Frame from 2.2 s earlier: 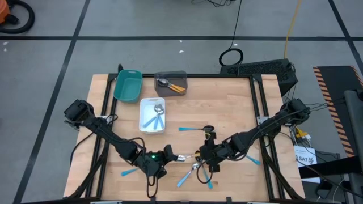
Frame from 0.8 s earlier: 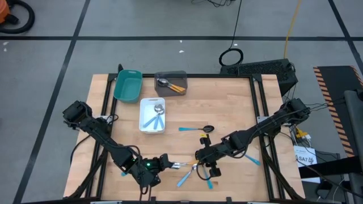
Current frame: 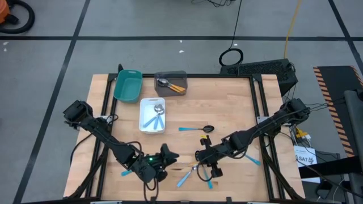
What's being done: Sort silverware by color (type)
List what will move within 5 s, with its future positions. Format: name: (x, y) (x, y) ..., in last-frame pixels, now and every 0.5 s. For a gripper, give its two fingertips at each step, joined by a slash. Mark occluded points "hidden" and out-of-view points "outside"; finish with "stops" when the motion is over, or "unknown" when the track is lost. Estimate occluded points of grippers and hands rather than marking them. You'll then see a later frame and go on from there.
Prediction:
silver spoon with orange handle: (186, 167) (187, 153) (189, 129) (183, 105) (176, 80) (176, 81) (176, 82) (174, 84) stops
robot's left gripper: (179, 156)/(177, 160) (179, 143)/(179, 150) (182, 145)/(182, 154) (170, 132)/(171, 142) (163, 125)/(165, 135) (163, 123)/(165, 132) stops
robot's right gripper: (200, 164)/(200, 163) (200, 152)/(200, 151) (202, 129)/(202, 129) (198, 110)/(199, 109) (188, 82)/(188, 82) (186, 83)/(186, 83) (189, 82)/(189, 81) (188, 81)/(188, 80) (185, 82)/(185, 81) stops

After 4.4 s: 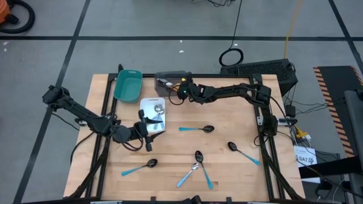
robot's right gripper: (185, 82)/(185, 81) (185, 82)/(185, 80) (184, 82)/(182, 77) (183, 87)/(181, 79) (186, 89)/(186, 81) (191, 87)/(192, 83) (186, 87)/(186, 87) (186, 90)/(186, 90) (199, 107)/(199, 107) (211, 132)/(211, 132) (204, 137)/(204, 137)

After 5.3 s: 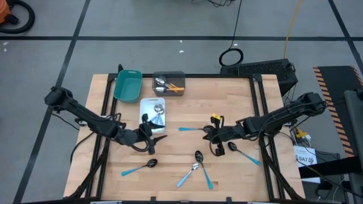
robot's right gripper: (203, 138)/(203, 138) (205, 136)/(205, 136) (206, 137)/(206, 137) (217, 144)/(217, 144) (228, 151)/(228, 151) (234, 157)/(235, 154) (239, 154)/(241, 148) (240, 156)/(243, 150) (242, 151)/(245, 146) (241, 152)/(242, 150) (241, 152)/(241, 151)

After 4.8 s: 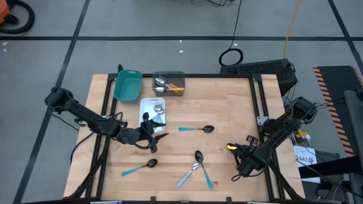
black spoon with teal handle: (243, 154) (233, 147) (224, 141) (215, 136) (209, 132) (209, 132) (210, 133) (210, 136) (209, 138) (208, 140) (207, 142)
robot's left gripper: (167, 125)/(169, 133) (167, 125)/(169, 133) (167, 122)/(170, 131) (167, 123)/(170, 131) (175, 124)/(178, 137) (200, 130)/(206, 144) (205, 131)/(212, 144) (207, 130)/(214, 143) (210, 133)/(215, 142) (212, 136)/(213, 138) (211, 137)/(211, 138)
robot's right gripper: (241, 151)/(241, 151) (237, 150)/(237, 150) (226, 142)/(226, 142) (214, 132)/(214, 132) (207, 127)/(207, 127) (207, 129)/(207, 129) (212, 131)/(212, 131) (208, 136)/(208, 136) stops

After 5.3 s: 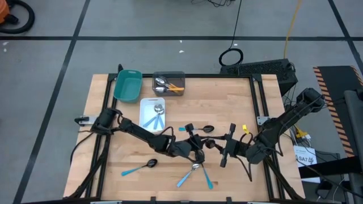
black spoon with teal handle: (208, 143) (209, 144) (211, 144) (216, 149) (218, 153) (219, 155) (213, 147) (193, 120) (171, 100) (153, 91) (136, 83)
robot's left gripper: (209, 138)/(209, 139) (205, 141)/(205, 141) (206, 141)/(206, 143) (208, 144)/(210, 151) (210, 144)/(212, 151) (211, 148)/(211, 148) (207, 146)/(207, 147) (183, 126)/(183, 127) (148, 95)/(148, 95) (126, 92)/(126, 92) (123, 96)/(123, 96)
robot's right gripper: (207, 139)/(208, 136) (208, 141)/(208, 140) (209, 140)/(209, 139) (214, 145)/(214, 145) (217, 151)/(217, 151) (217, 153)/(217, 153) (217, 151)/(217, 147) (220, 139)/(222, 133) (223, 136)/(226, 131) stops

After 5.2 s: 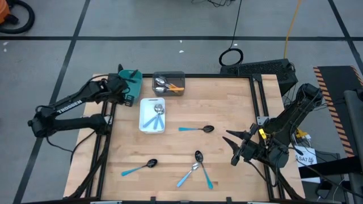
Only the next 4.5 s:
black spoon with teal handle: (129, 79) (130, 79) (130, 81) (130, 83) (130, 84) (130, 86) stops
robot's left gripper: (123, 99)/(124, 99) (123, 95)/(123, 96) (124, 97)/(124, 97) (122, 95)/(122, 95) (122, 95)/(123, 95) (123, 92)/(124, 93) (122, 92)/(125, 93) (123, 89)/(127, 91) (137, 96)/(140, 99) (145, 117)/(148, 122)

